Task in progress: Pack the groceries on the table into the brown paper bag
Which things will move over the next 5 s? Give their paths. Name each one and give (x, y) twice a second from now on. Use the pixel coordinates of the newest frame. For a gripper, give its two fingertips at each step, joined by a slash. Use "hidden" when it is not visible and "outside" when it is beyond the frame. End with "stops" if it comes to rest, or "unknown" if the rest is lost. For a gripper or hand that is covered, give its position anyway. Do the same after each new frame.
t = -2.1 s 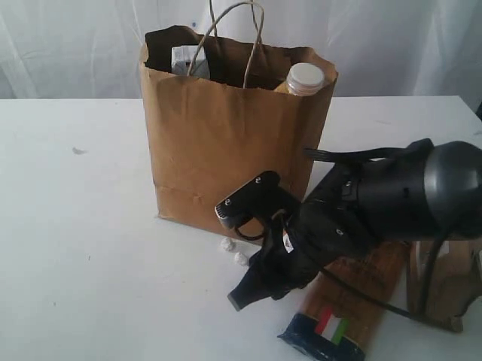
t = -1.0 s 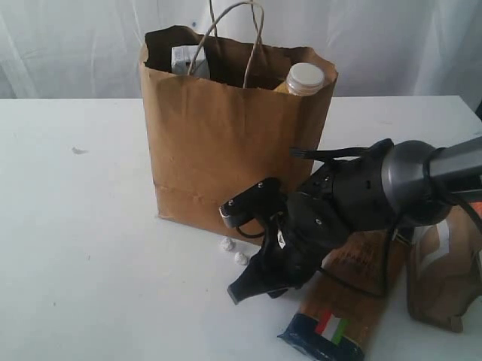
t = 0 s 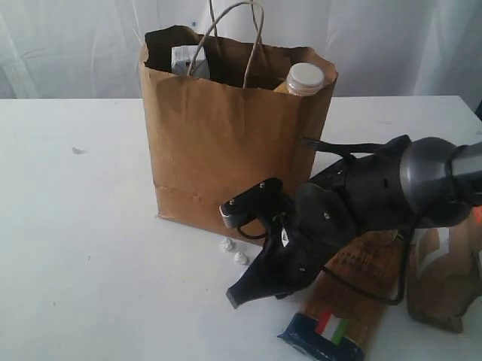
robot's right gripper: (264, 289)/(275, 281) (288, 299)/(299, 293) (293, 300)/(303, 295) (291, 292)/(301, 289) (290, 282)/(299, 279) (293, 270)/(302, 268) (273, 157)/(281, 155) (284, 50)/(293, 50) (270, 59)/(278, 58) (250, 59)/(296, 49) (320, 36)/(378, 25)

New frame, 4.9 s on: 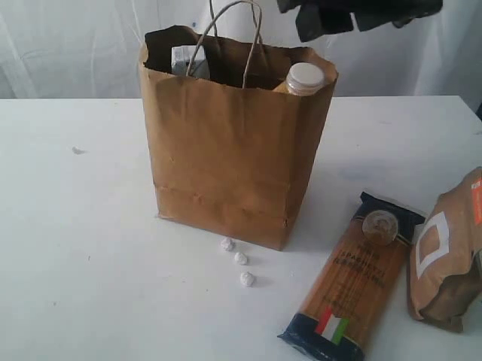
robot's right gripper: (301, 30)/(357, 19) (311, 191)/(358, 169) (248, 292)/(282, 266) (241, 306)/(269, 287) (226, 289)/(253, 271) (234, 289)/(247, 280) (238, 278)/(245, 273) (273, 150)/(280, 147) (285, 38)/(293, 36) (244, 58)/(283, 47) (334, 22)/(387, 11)

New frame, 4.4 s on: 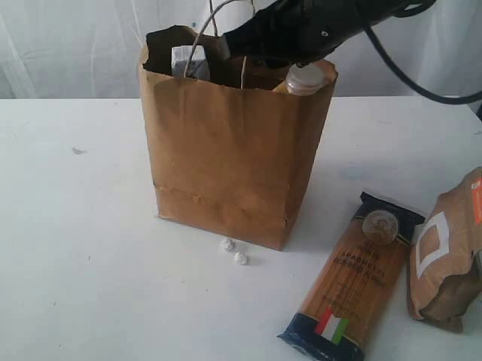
robot's right gripper: (248, 58)/(279, 50) outside (402, 133)/(453, 120) (446, 247)/outside (454, 331)/outside (479, 346)/outside (478, 348)/outside (407, 334)/(444, 304) (284, 258)/(318, 236) (230, 271)/(260, 251) (218, 268)/(247, 249)

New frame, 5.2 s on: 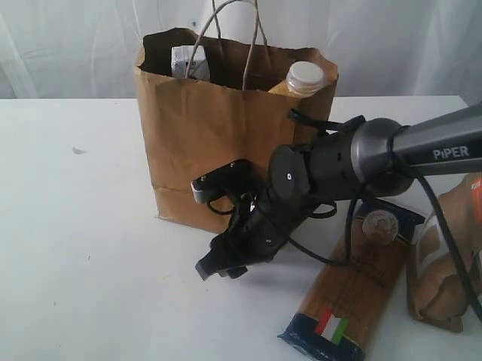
robot's right gripper: (218, 271)/(246, 252) (218, 271)/(239, 256) (222, 265)/(230, 259) (265, 115)/(276, 110) (288, 27)/(300, 24) (248, 53)/(291, 39) (293, 3)/outside (285, 114)/(327, 102) (256, 245)/(291, 223) (222, 312)/(253, 290) (200, 266)/(226, 243)

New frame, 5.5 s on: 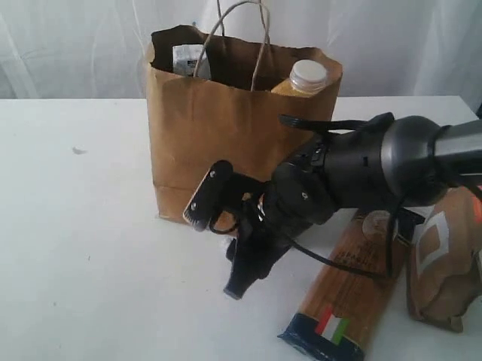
robot's right gripper: (238, 267)/(254, 237) (203, 253)/(234, 248) (200, 256)/(231, 253) (206, 251)/(232, 250) (217, 246)/(242, 246) (207, 250)/(233, 248) (204, 249)/(229, 247) (211, 255)/(221, 254) (166, 248)/(176, 244) (291, 100)/(300, 99) (283, 45)/(290, 44)

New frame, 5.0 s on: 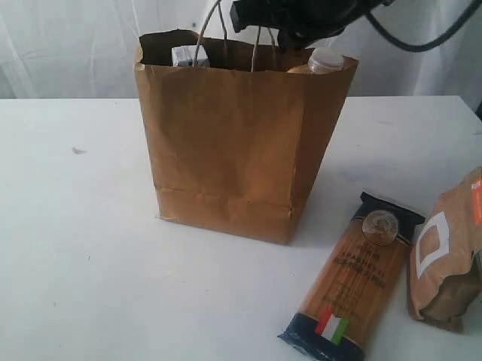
brown pouch with white square: (449, 252) (449, 252) (449, 252) (449, 252) (448, 253) (449, 182) (450, 64) (378, 32) (311, 9) (281, 21) (265, 34)
robot's right gripper: (283, 45)/(290, 44) (297, 26)/(346, 17) (438, 126)/outside (443, 206)/outside (427, 249)/outside (438, 219)/(480, 217) (468, 19)/outside outside outside (251, 3)/outside (227, 24)/(252, 1)

